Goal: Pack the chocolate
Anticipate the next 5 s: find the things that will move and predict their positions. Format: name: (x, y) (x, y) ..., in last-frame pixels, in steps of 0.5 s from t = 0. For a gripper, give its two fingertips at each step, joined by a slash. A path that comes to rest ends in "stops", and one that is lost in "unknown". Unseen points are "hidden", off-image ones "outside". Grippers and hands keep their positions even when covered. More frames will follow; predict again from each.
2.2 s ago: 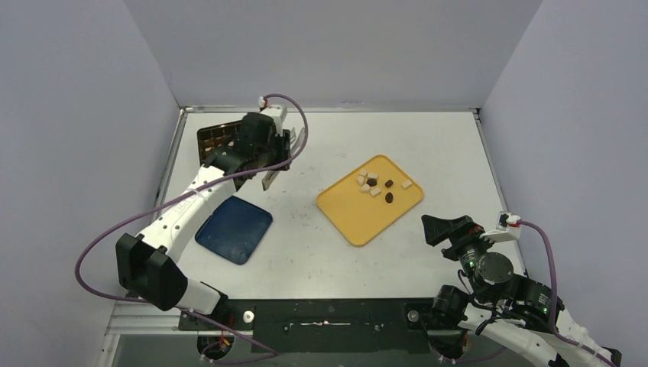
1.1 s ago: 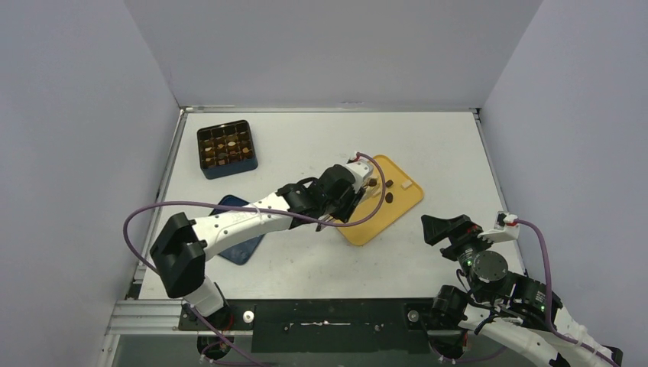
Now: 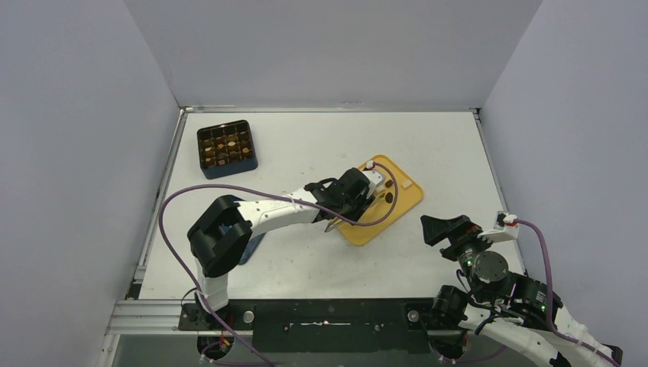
metal tongs: (355, 211) (356, 209) (356, 207) (354, 203) (348, 194) (275, 144) (237, 135) (235, 134) (240, 135) (249, 132) (257, 129)
robot's left gripper: (351, 209)/(358, 215) (349, 203)/(357, 209) (354, 203)/(361, 208) (357, 203)/(361, 207) (350, 193)/(354, 196) (278, 146)/(283, 146) (235, 140)/(240, 139) (236, 134)/(240, 133) (236, 139)/(242, 138) (234, 136)/(242, 135) (237, 130)/(246, 128)

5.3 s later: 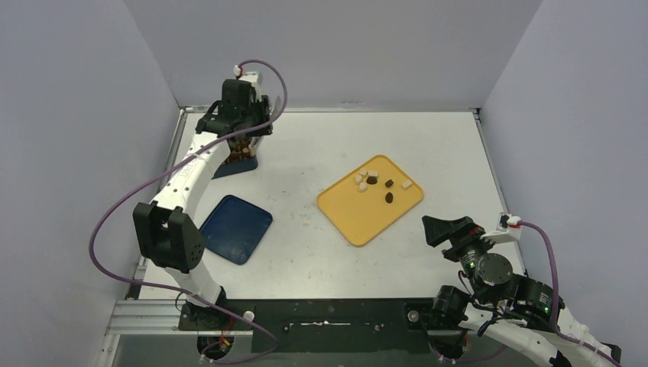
metal tongs: (262, 127) (329, 174) (342, 193) (343, 199) (343, 201) (343, 203) (342, 204) (340, 200) (309, 164) (250, 132) (236, 131)
robot's left gripper: (262, 127)/(271, 127) (327, 170)/(335, 175) (341, 190)/(348, 196) (341, 196)/(349, 202) (341, 198)/(349, 204) (342, 199)/(349, 205) (340, 200)/(346, 204) (339, 197)/(344, 201) (312, 170)/(318, 172) (246, 130)/(253, 130) (228, 134)/(235, 133)

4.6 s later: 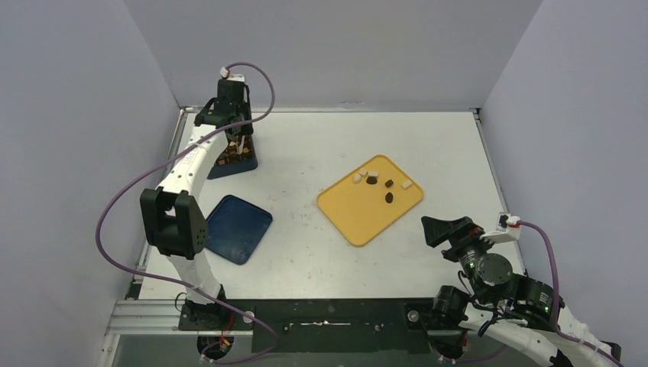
metal tongs: (242, 128) (236, 132) (231, 136) (232, 139) (239, 140) (267, 143) (297, 152) (331, 183) (366, 214) stops
robot's left gripper: (239, 129)/(246, 129) (228, 133)/(235, 132) (226, 139)/(233, 138) (227, 143)/(235, 142) (226, 143)/(236, 142) (239, 129)/(248, 128) (298, 153)/(307, 155) (349, 198)/(358, 202) (363, 212)/(371, 217) (368, 213)/(376, 217) (368, 215)/(374, 218)

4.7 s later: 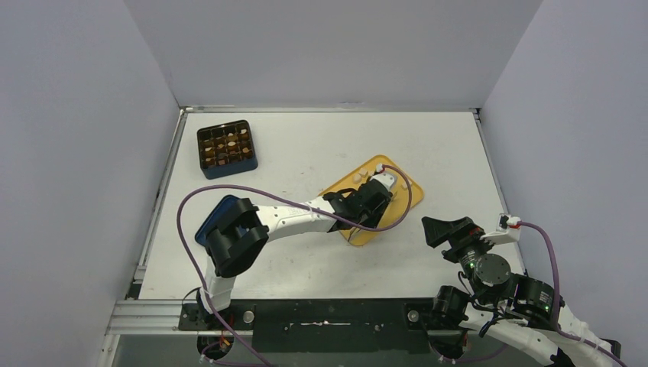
metal tongs: (371, 217) (369, 216) (360, 208) (338, 185) (268, 151) (224, 141) (214, 144) (214, 144) (214, 142) (221, 134) (273, 151)
robot's left gripper: (368, 213)/(376, 218) (368, 214)/(373, 217) (366, 209)/(371, 211) (339, 185)/(343, 187) (265, 148)/(270, 147) (225, 146)/(230, 144) (214, 149)/(218, 147) (214, 149)/(219, 147) (214, 147)/(221, 144) (219, 138)/(227, 136) (270, 141)/(278, 141)

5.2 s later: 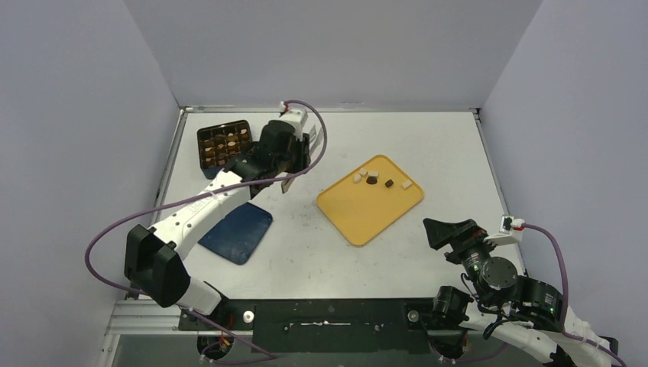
metal tongs: (300, 159) (336, 187) (357, 201) (363, 198) (368, 196) (366, 195) (343, 179) (299, 153) (228, 133) (201, 134) (204, 141)
robot's left gripper: (300, 158)/(308, 159) (336, 184)/(344, 188) (356, 199)/(363, 205) (362, 197)/(368, 203) (367, 194)/(373, 200) (367, 195)/(370, 198) (360, 181)/(364, 183) (299, 151)/(304, 152) (225, 135)/(229, 134) (200, 139)/(203, 137) (204, 146)/(208, 145)

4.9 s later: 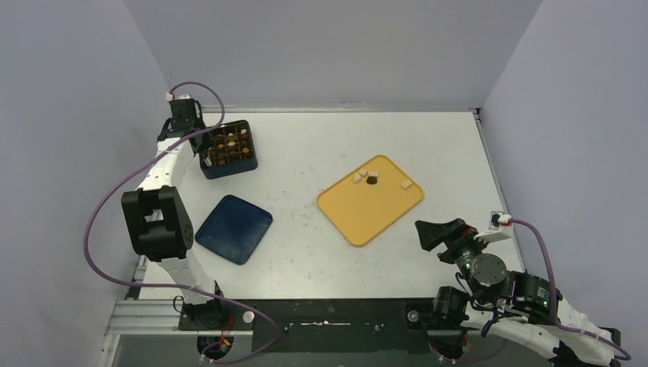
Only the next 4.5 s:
metal tongs: (204, 141) (205, 144) (205, 145) (219, 136) (263, 147) (296, 170) (298, 188) (303, 194) stops
robot's left gripper: (204, 146)/(208, 144) (206, 152)/(210, 150) (204, 152)/(211, 149) (216, 140)/(223, 138) (259, 141)/(267, 140) (297, 171)/(304, 171) (294, 188)/(303, 189) (295, 192)/(308, 193) (294, 195)/(310, 196) (290, 193)/(312, 194)

